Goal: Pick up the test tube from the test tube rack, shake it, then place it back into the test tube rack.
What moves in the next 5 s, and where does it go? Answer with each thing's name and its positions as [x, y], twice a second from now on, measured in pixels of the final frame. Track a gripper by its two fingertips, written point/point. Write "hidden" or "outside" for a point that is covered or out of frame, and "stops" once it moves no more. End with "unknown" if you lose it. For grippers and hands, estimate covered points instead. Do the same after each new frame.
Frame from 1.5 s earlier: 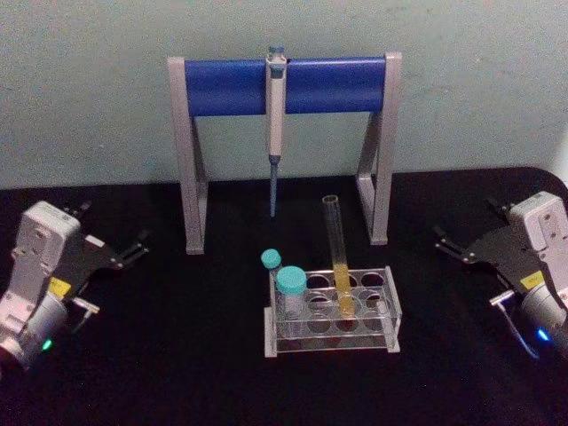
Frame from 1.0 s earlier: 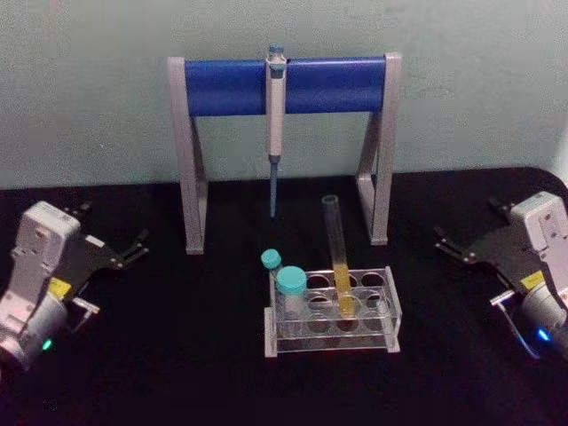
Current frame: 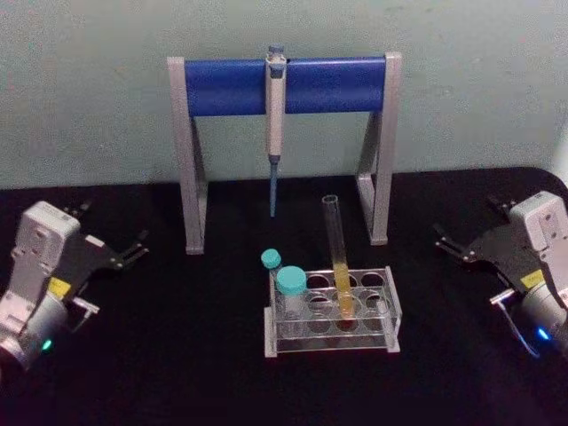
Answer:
robot's right gripper: [441, 226]/[492, 198] [436, 213]/[489, 180] [407, 227]/[456, 187] [361, 238]/[405, 199] [328, 243]/[367, 206] [318, 244]/[355, 211] [316, 244]/[353, 210] [314, 246]/[350, 210] [314, 245]/[350, 210] [317, 241]/[346, 213] [327, 232]/[338, 221]

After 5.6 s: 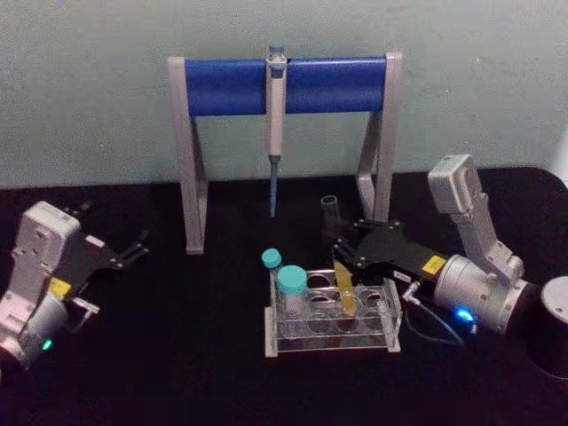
glass test tube with yellow liquid: [340, 256] [347, 218] [362, 186] [346, 213] [346, 233] [394, 224] [374, 194] [354, 218] [370, 231] [375, 204] [371, 185]
robot's right gripper: [329, 231]/[338, 222] [341, 195]/[350, 187] [358, 164]/[368, 155] [343, 171]/[353, 161] [336, 212]/[344, 201] [392, 202]/[402, 191] [367, 166]/[378, 157] [342, 187]/[351, 178] [386, 213]/[395, 204] [397, 178]/[408, 169] [363, 155]/[374, 146]

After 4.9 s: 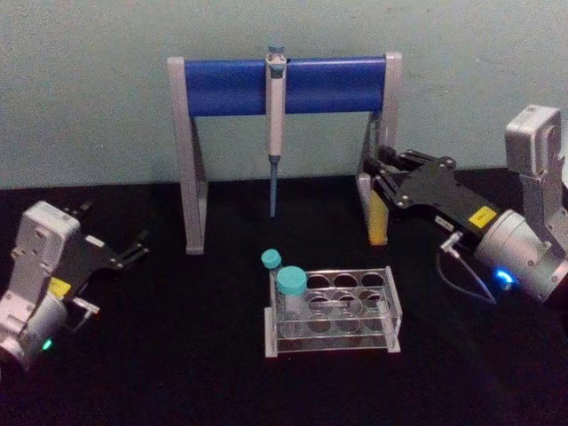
glass test tube with yellow liquid: [379, 183] [353, 196] [383, 217] [395, 198] [369, 207] [357, 215] [354, 221] [349, 228] [343, 240] [341, 250] [340, 256]
robot's right gripper: [373, 157]/[384, 149] [345, 169]/[354, 160] [387, 188]/[396, 178] [391, 165]/[402, 157] [353, 174]/[361, 165] [356, 190]/[364, 180] [351, 194]/[360, 185] [345, 202]/[354, 193] [338, 216]/[346, 207] [334, 226]/[341, 217] [332, 231]/[340, 222]

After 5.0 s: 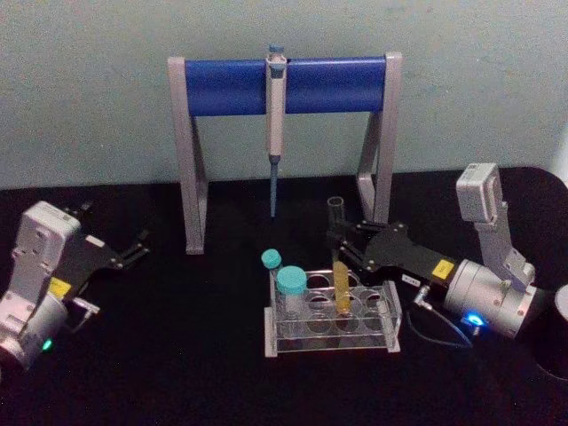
robot's right gripper: [332, 231]/[340, 222] [332, 235]/[339, 226] [332, 235]/[340, 226] [325, 240]/[343, 220] [319, 248]/[351, 213] [328, 223]/[364, 186] [403, 182]/[456, 162] [410, 224]/[460, 210] stops

